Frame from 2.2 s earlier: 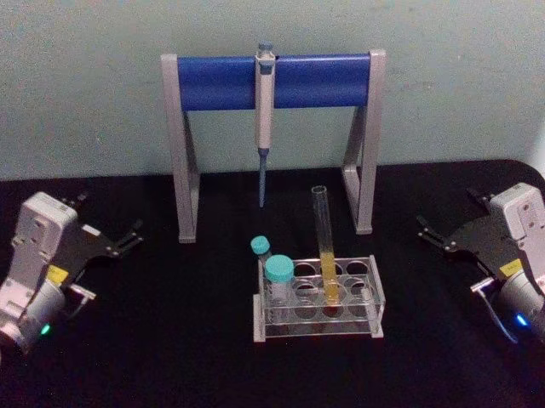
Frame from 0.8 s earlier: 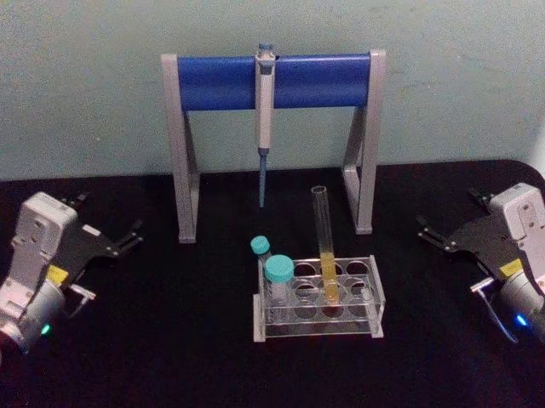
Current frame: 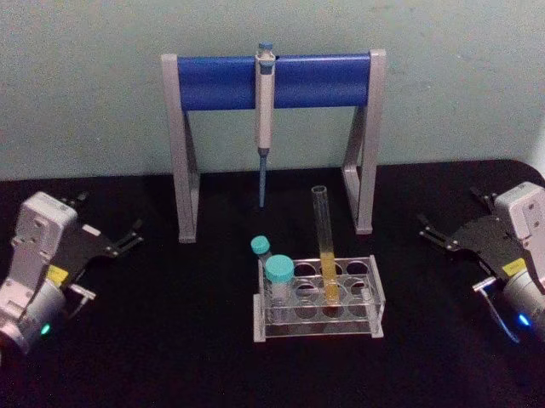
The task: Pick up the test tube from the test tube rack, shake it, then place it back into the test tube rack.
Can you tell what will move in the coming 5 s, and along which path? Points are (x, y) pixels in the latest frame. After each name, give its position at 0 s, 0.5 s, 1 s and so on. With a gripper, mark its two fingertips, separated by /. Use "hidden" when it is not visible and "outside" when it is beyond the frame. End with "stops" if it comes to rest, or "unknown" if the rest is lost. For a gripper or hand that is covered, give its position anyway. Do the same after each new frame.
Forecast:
robot's right gripper: (424, 216)/(473, 190) (411, 214)/(459, 186) (367, 216)/(409, 185) (330, 232)/(365, 198) (318, 228)/(350, 194) (311, 229)/(342, 197) (307, 228)/(338, 196) (307, 228)/(338, 197) (307, 228)/(338, 197) (309, 224)/(335, 199) (317, 217)/(328, 206)

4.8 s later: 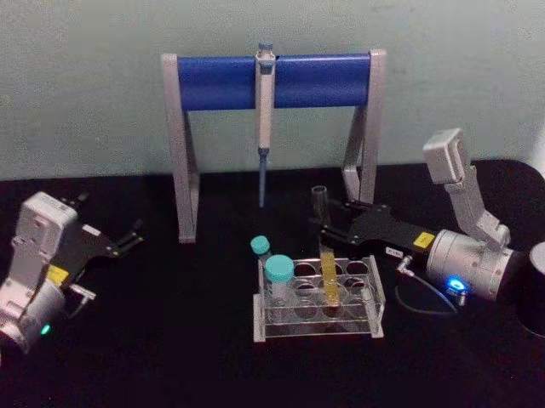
glass test tube with yellow liquid: (325, 247) (330, 244) (330, 244) (329, 236) (342, 211) (357, 184) (344, 190) (355, 209) (379, 197) (381, 197) (372, 213)
robot's right gripper: (313, 219)/(330, 203) (320, 215)/(327, 208) (320, 215)/(327, 208) (319, 209)/(326, 201) (335, 176)/(343, 167) (355, 153)/(364, 145) (338, 160)/(347, 150) (342, 189)/(348, 177) (380, 173)/(388, 163) (356, 148)/(364, 139) (324, 162)/(331, 153)

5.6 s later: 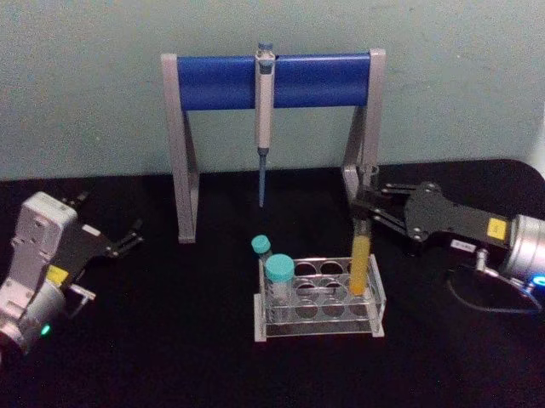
glass test tube with yellow liquid: (363, 230) (382, 199) (352, 185) (345, 206) (374, 219) (381, 193) (372, 195) (362, 198) (353, 201) (347, 204) (342, 212)
robot's right gripper: (357, 200)/(362, 189) (374, 172)/(381, 162) (344, 157)/(351, 148) (335, 176)/(340, 166) (372, 192)/(377, 181) (370, 159)/(378, 149) (331, 158)/(338, 149) (330, 178)/(335, 167) (347, 172)/(353, 162) (342, 176)/(348, 166) (335, 185)/(341, 175)

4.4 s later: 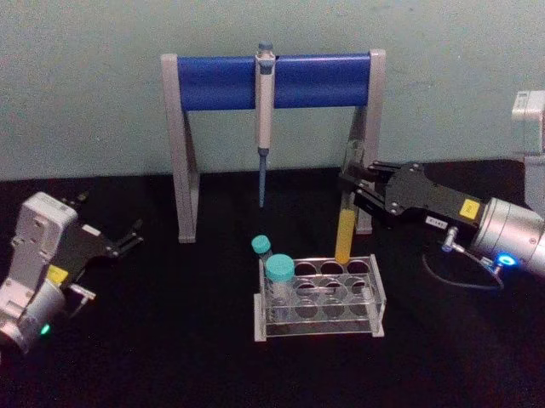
glass test tube with yellow liquid: (348, 202) (342, 211) (340, 217) (337, 226) (334, 234) (333, 240) (333, 245) (333, 248) (333, 248) (331, 248) (325, 247)
robot's right gripper: (343, 174)/(349, 165) (336, 183)/(342, 174) (333, 190)/(339, 181) (328, 202)/(334, 192) (327, 208)/(332, 198) (325, 214)/(330, 205) (325, 219)/(330, 210) (324, 223)/(330, 214) (324, 223)/(330, 214) (324, 223)/(330, 214) (318, 230)/(332, 208)

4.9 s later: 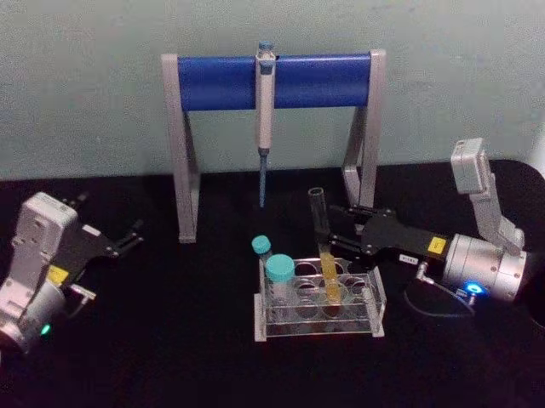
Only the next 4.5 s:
robot's right gripper: (319, 229)/(332, 209) (315, 237)/(337, 202) (324, 220)/(351, 183) (391, 186)/(442, 162) (408, 219)/(458, 203) stops

